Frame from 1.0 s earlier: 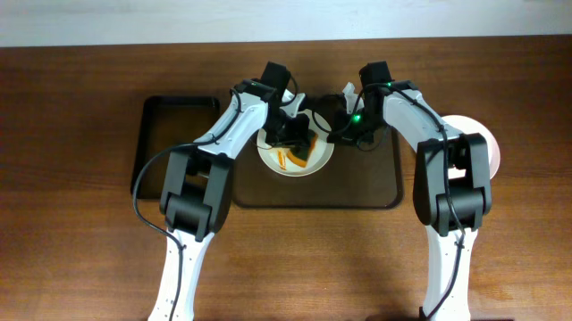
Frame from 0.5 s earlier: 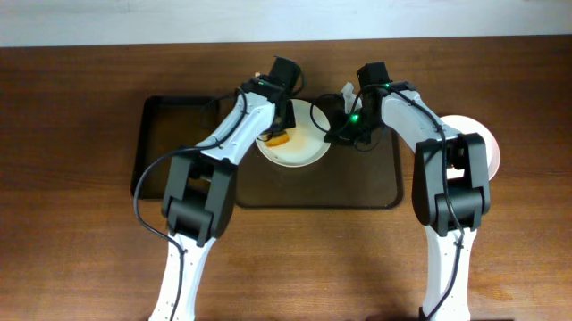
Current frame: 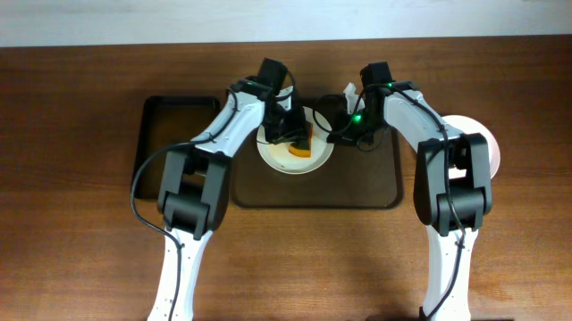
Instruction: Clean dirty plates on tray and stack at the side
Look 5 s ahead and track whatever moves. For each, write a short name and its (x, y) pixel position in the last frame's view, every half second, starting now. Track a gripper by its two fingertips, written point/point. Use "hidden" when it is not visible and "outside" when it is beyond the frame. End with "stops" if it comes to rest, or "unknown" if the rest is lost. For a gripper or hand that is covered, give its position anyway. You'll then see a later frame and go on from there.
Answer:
white plate: (296, 140) (290, 151) (289, 139) (288, 136) (297, 142) (322, 136) (333, 130) (332, 129) (343, 126) (357, 123) (423, 140)
green and orange sponge: (301, 143) (281, 151) (279, 138) (278, 132) (258, 132) (230, 126) (230, 130) (230, 132) (235, 127) (240, 119) (228, 122)
robot's left gripper: (307, 137)/(307, 137) (269, 147)/(269, 147) (270, 166)/(270, 166) (279, 122)/(279, 122) (269, 132)/(269, 132) (224, 94)/(224, 94) (228, 111)/(240, 110) (224, 125)/(231, 125) (237, 107)/(237, 107) (239, 107)/(239, 107) (242, 108)/(242, 108)
robot's right gripper: (329, 142)/(329, 142) (324, 144)/(324, 144) (320, 141)/(321, 141) (320, 137)/(321, 137) (319, 141)/(319, 141) (376, 122)/(376, 122) (370, 125)/(370, 125) (370, 125)/(370, 125) (391, 120)/(391, 120) (380, 117)/(380, 117) (511, 165)/(511, 165)

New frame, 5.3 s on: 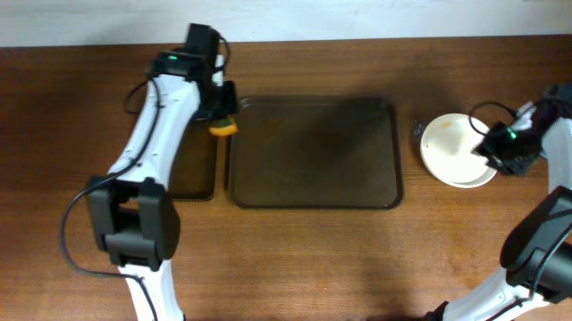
green and orange sponge: (223, 124) (179, 141) (183, 146) stops
robot's left gripper: (226, 113)/(226, 113) (167, 145)/(194, 141) (138, 71)/(188, 60) (139, 71)/(189, 60) (139, 71)/(189, 60) (129, 61)/(181, 50) outside (111, 101)/(167, 88) (140, 205)/(189, 204) (134, 206)/(185, 205) (134, 206)/(185, 205)
robot's right gripper: (471, 150)/(484, 160) (409, 132)/(425, 137) (436, 168)/(490, 174) (405, 195)/(455, 185) (393, 203)/(439, 193) stops

